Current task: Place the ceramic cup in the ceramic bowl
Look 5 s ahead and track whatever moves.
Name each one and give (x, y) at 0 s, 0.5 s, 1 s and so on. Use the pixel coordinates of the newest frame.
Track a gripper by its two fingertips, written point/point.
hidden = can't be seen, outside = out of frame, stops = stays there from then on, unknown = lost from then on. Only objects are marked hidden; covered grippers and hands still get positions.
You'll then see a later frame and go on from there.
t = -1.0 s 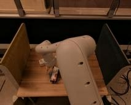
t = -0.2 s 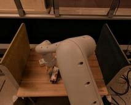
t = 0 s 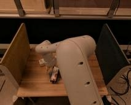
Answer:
robot's right gripper: (49, 74)/(62, 70) (49, 74)/(62, 70) (49, 73)/(62, 69) (54, 62)/(67, 57) (55, 60)/(67, 54) (53, 67)/(65, 61) (52, 63)/(63, 54) (54, 57)/(64, 49) (60, 55)/(71, 50) (60, 56)/(71, 51) (58, 59)/(68, 54)

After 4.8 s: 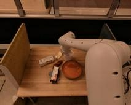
white ceramic cup: (68, 55) (68, 55) (68, 55) (68, 53) (68, 52) hidden (68, 66) (73, 66) (74, 66) (73, 66) (72, 66)
robot's right gripper: (58, 58)/(69, 53) (59, 61)/(68, 57) (64, 58)/(67, 57) (67, 55)/(68, 55) (66, 55)/(67, 54) (63, 64)/(64, 64) (64, 69)/(65, 69) (70, 68)/(70, 68) (66, 68)/(72, 66) (65, 67)/(71, 64) (65, 67)/(71, 64)

